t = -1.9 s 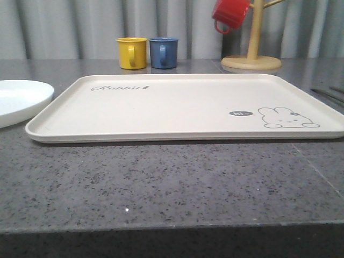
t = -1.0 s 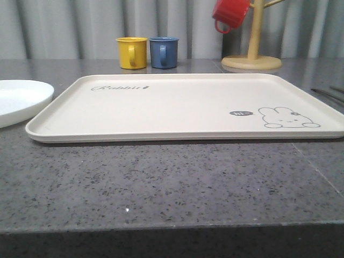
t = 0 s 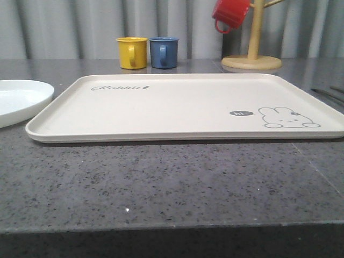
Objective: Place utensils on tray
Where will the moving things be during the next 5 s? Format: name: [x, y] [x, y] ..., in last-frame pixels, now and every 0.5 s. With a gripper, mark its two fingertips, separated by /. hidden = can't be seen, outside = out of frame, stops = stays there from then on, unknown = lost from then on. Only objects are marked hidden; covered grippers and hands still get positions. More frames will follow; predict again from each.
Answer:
white plate: [20, 102] [20, 102] [20, 102] [20, 102] [35, 97] [71, 85] [107, 73] [123, 76] [124, 90] [126, 105] [126, 105]
robot's left gripper: outside outside outside outside outside outside [46, 11]/[47, 11] [85, 80]/[85, 79] [76, 67]/[97, 62] outside outside

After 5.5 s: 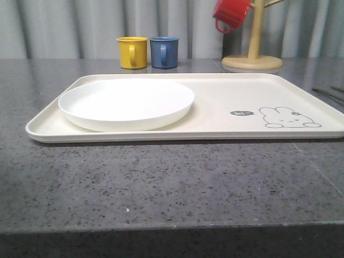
metal fork: [330, 96] [330, 96] [330, 96] [304, 81] [277, 68] [243, 88] [228, 104] [225, 106] stops
pair of metal chopsticks: [338, 89] [338, 89] [338, 89] [338, 89] [338, 89] [338, 89] [338, 89] [338, 89] [338, 89] [339, 89] [329, 89]
robot's right gripper: outside outside [336, 101]/outside outside [258, 58]/[263, 59] [227, 91]/[232, 92] [215, 91]/[234, 96] [290, 36]/[316, 34] outside outside outside

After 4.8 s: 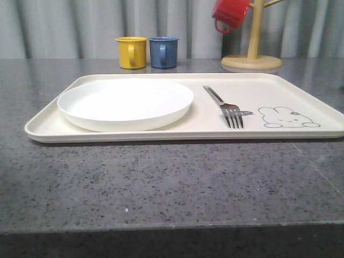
pair of metal chopsticks: [342, 88] [310, 90] [279, 92] [258, 99] [256, 106] stops
robot's right gripper: outside outside [272, 65]/[281, 68] [266, 98]/[274, 101] [261, 97]/[278, 103] outside outside outside outside outside outside

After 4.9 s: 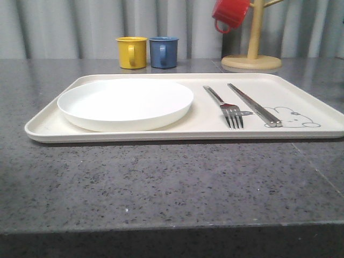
robot's right gripper: outside [312, 75]/[317, 76] [279, 87]/[296, 91] [286, 40]/[304, 43] outside outside outside outside stops

